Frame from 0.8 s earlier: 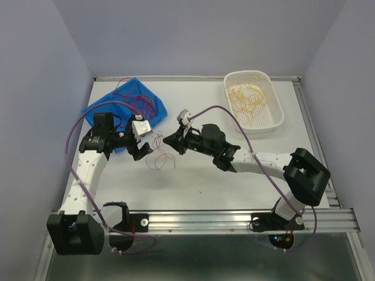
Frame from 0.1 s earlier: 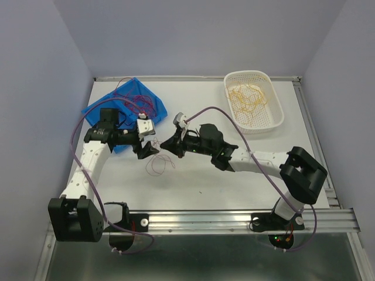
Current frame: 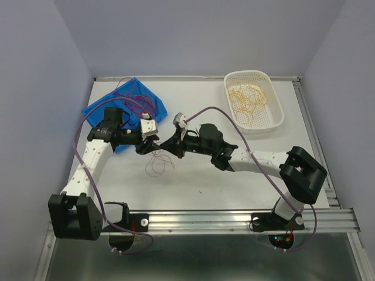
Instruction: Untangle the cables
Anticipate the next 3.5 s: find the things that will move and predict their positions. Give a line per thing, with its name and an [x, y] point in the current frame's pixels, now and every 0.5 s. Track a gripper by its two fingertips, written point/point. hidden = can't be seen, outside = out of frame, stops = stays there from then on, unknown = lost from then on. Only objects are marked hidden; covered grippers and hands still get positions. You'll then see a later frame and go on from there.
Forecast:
thin red cable: [159, 162] [143, 154] [121, 133] [110, 118] [114, 124] [116, 130] stops
robot's left gripper: [160, 140]/[161, 147] [149, 131]/[149, 131] [95, 79]/[95, 79] [92, 70]/[92, 70] [109, 105]/[109, 105] [113, 117]/[113, 117] [91, 97]/[105, 106] [110, 112]/[129, 120]
robot's right gripper: [159, 147]/[159, 147] [164, 143]/[174, 130] [176, 135]/[189, 125] [182, 134]/[195, 124] [190, 133]/[205, 124] [191, 133]/[205, 124] [195, 132]/[213, 125] [225, 135]/[244, 132]

